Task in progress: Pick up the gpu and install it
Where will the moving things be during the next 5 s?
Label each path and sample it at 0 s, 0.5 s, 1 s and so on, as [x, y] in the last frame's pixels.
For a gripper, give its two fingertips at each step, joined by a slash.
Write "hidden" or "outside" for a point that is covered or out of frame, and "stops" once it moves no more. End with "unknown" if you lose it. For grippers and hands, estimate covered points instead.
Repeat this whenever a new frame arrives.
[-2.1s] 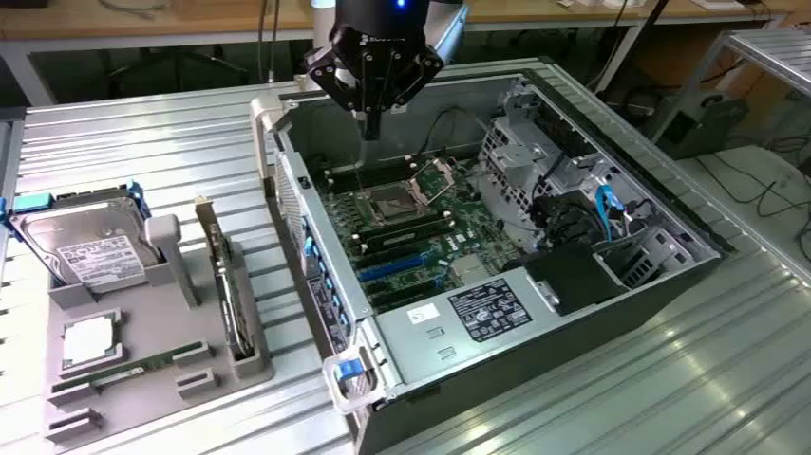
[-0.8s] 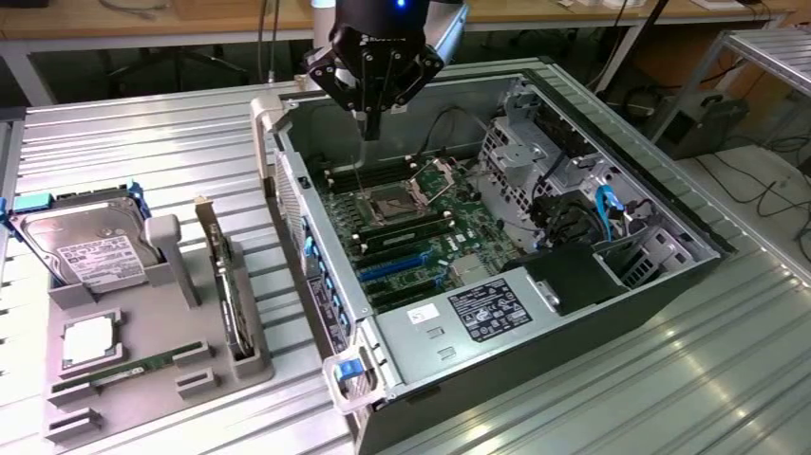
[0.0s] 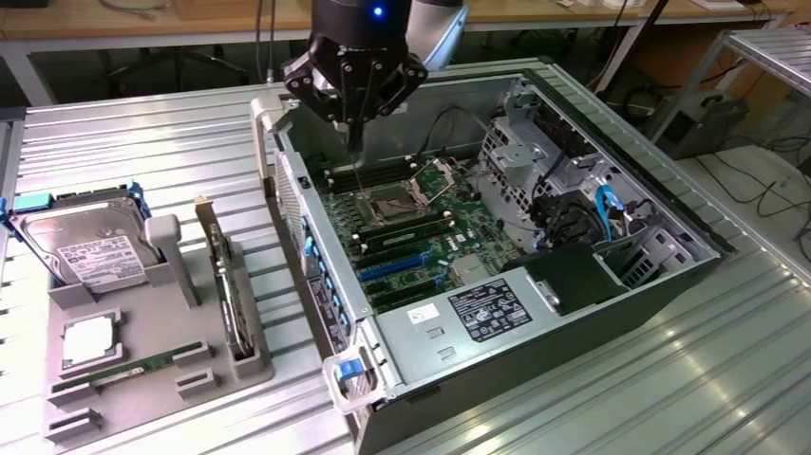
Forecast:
gripper: [353, 147]/[353, 147] [333, 158]/[332, 158] [309, 169]/[309, 169] [288, 180]/[288, 180] [264, 191]/[264, 192] [240, 204]/[240, 204] [222, 218]/[222, 218] [217, 226]/[216, 226] stops

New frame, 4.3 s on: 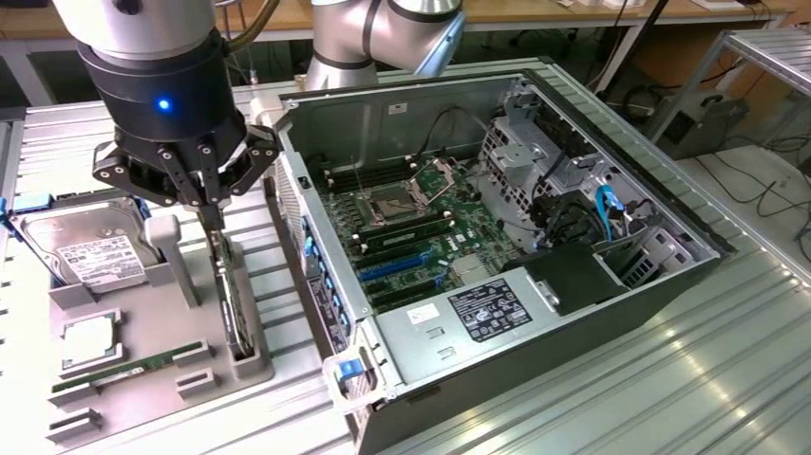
gripper: [217, 226]/[216, 227] [217, 226]/[216, 227] [228, 224]/[205, 229] [235, 227]/[198, 234] [236, 234]/[199, 241] [236, 243]/[200, 250] [230, 253]/[194, 260] [229, 260]/[194, 268] [231, 266]/[196, 274] [232, 272]/[199, 279] [234, 278]/[201, 285]

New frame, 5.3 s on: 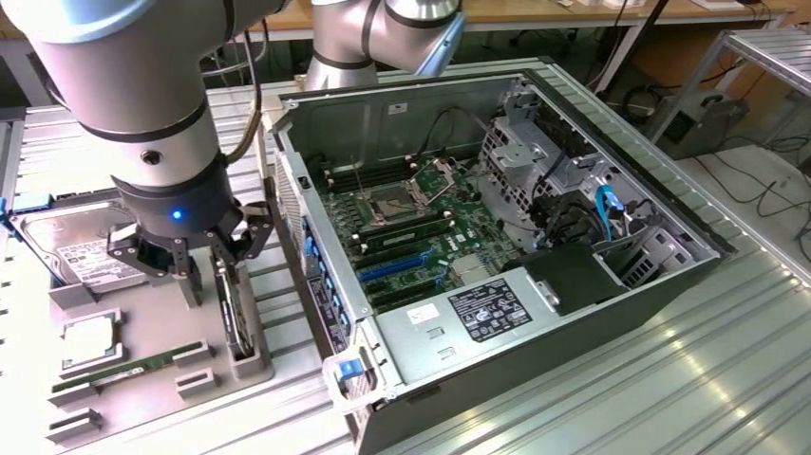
gripper: [235, 281]/[202, 288] [236, 286]/[205, 293] [238, 291]/[207, 298] [241, 294]/[210, 301] [242, 295]/[211, 302] [242, 295]/[211, 302] [235, 297]/[219, 301] [236, 292]/[221, 296] [237, 286]/[222, 290] [238, 281]/[222, 285] [238, 276]/[222, 280]

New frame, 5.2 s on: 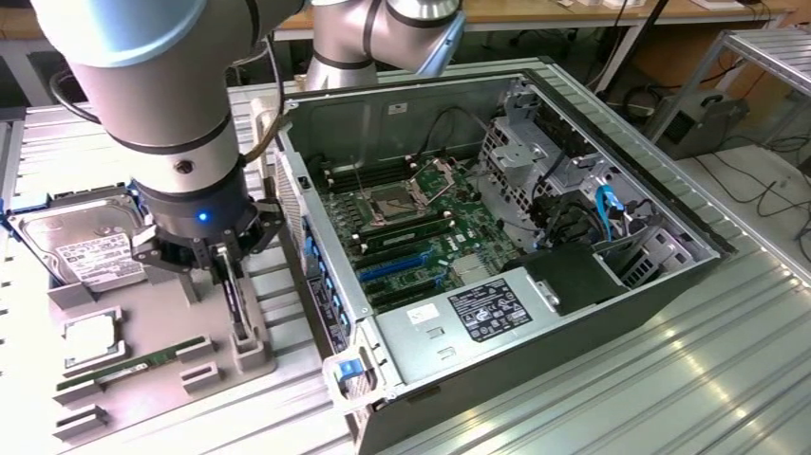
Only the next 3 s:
graphics card: [229, 272] [226, 259] [223, 245] [221, 229] [223, 209] [226, 190] [228, 178]
gripper: [237, 273]/[221, 278] [234, 263]/[218, 268] [231, 253]/[214, 258] [228, 237]/[211, 242] [229, 217]/[210, 222] [231, 198]/[211, 203] [235, 177]/[215, 182]

